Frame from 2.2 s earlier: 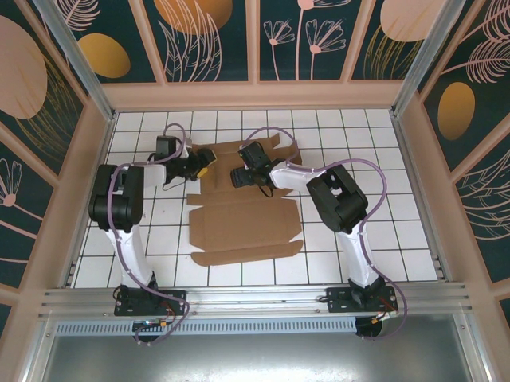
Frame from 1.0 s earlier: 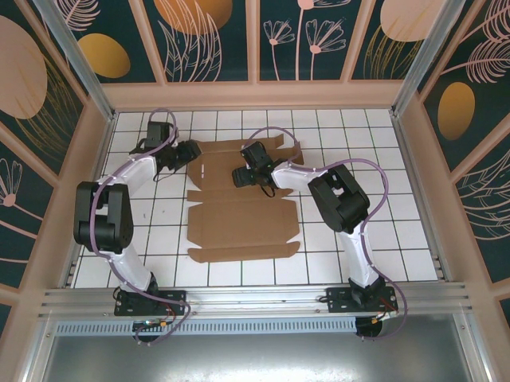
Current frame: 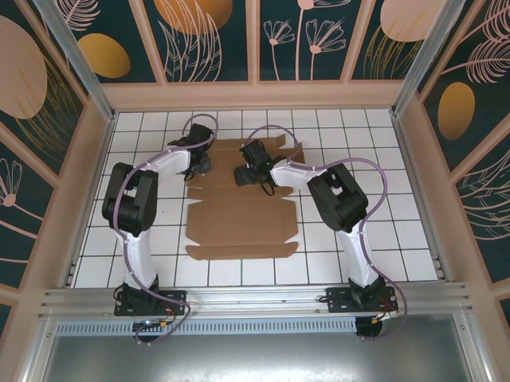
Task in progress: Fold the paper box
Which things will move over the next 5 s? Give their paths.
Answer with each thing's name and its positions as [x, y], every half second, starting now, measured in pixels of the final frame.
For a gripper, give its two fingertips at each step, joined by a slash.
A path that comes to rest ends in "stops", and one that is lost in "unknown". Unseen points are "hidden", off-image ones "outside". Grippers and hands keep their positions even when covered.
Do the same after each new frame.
robot's left gripper: [189, 167]/[200, 166] [180, 189]/[201, 180] [189, 195]/[206, 185] [200, 186]/[213, 177] [210, 188]/[222, 179] [224, 151]/[224, 151] [227, 198]/[227, 197] [233, 178]/[233, 178] [232, 168]/[233, 167] [215, 193]/[215, 193] [217, 191]/[218, 191]
robot's right gripper: [241, 178]/[258, 174] [241, 178]/[258, 174] [241, 178]/[258, 174] [241, 178]/[258, 174] [243, 180]/[260, 175] [258, 173]/[258, 173] [260, 167]/[260, 167] [273, 185]/[277, 184] [278, 174]/[300, 177] [291, 167]/[309, 172] [284, 176]/[289, 178]

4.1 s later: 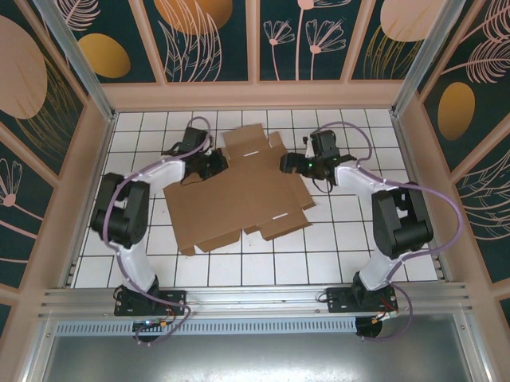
brown cardboard box: [239, 190] [241, 189] [242, 188] [243, 187] [239, 185] [234, 183] [232, 182] [231, 182] [231, 183] [234, 183] [234, 190]
robot's left gripper: [226, 166]/[227, 166] [215, 192]/[216, 192] [217, 191]/[218, 191] [229, 193]/[229, 193] [232, 188]/[233, 187] [220, 152]/[222, 146] [222, 144]/[223, 141] [221, 138]/[224, 131] [235, 134]/[238, 129] [238, 131]/[238, 131] [229, 139]/[229, 139]
robot's right gripper: [283, 165]/[305, 169] [289, 168]/[305, 173] [286, 175]/[290, 176] [266, 153]/[269, 153] [266, 160]/[267, 159] [261, 152]/[261, 152] [260, 149]/[260, 148] [260, 150]/[260, 149] [259, 150]/[259, 149] [242, 163]/[257, 143] [258, 173]/[262, 170]

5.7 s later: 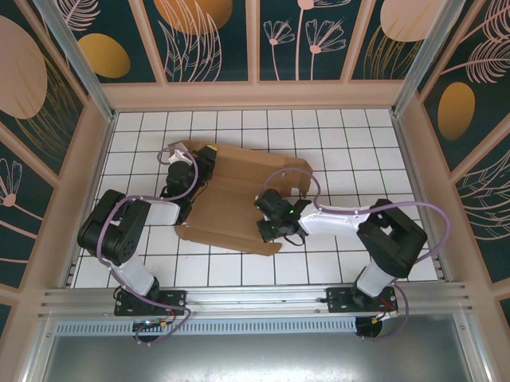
robot's left gripper: [214, 148]/[214, 147] [208, 152]/[208, 152] [206, 149]/[207, 148] [206, 150]/[206, 149] [206, 150]/[206, 149] [204, 154]/[204, 153] stops
robot's right gripper: [266, 229]/[267, 229] [280, 212]/[281, 212] [277, 159]/[291, 161] [273, 148]/[286, 156] [264, 147]/[271, 152] [284, 169]/[289, 170] [276, 188]/[281, 188] [293, 171]/[296, 171] [288, 167]/[291, 167] [286, 175]/[291, 177] [273, 175]/[276, 178]

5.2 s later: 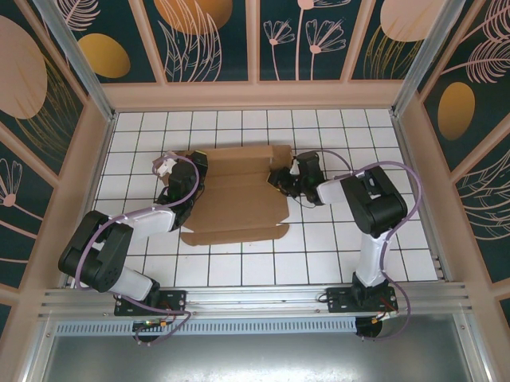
robot's right gripper: [268, 180]/[271, 182] [279, 177]/[285, 180] [314, 158]/[323, 160] [302, 151]/[311, 151] [284, 165]/[292, 163] [275, 174]/[283, 168] [275, 167]/[283, 162] [275, 164]/[279, 161] [275, 160]/[284, 154] [272, 159]/[280, 154] [273, 154]/[275, 153]

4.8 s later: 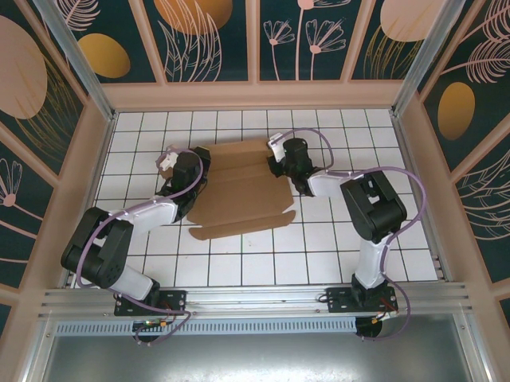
brown cardboard box: [235, 188] [239, 184] [242, 180] [245, 180] [247, 183] stops
robot's left gripper: [204, 150]/[204, 150] [203, 148]/[203, 148] [204, 152]/[206, 145] [188, 142]/[200, 132] [199, 146]/[210, 140] [208, 147]/[213, 144] [208, 152]/[211, 149] [194, 158]/[196, 156] [197, 181]/[202, 176] [197, 176]/[204, 170] [177, 170]/[184, 164]
robot's right gripper: [271, 156]/[275, 154] [273, 151]/[274, 151] [277, 150]/[278, 149] [288, 154]/[290, 154] stops

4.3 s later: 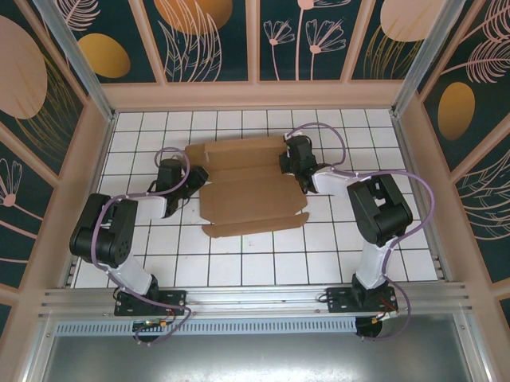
robot's left gripper: [198, 179]/[205, 173] [185, 174]/[193, 167] [183, 169]/[188, 163] [200, 170]/[204, 164] [218, 174]/[221, 168] [200, 156]/[206, 151] [152, 149]/[157, 144] [176, 166]/[183, 161] [195, 165]/[203, 162] [201, 162]/[211, 160] [203, 162]/[216, 163]

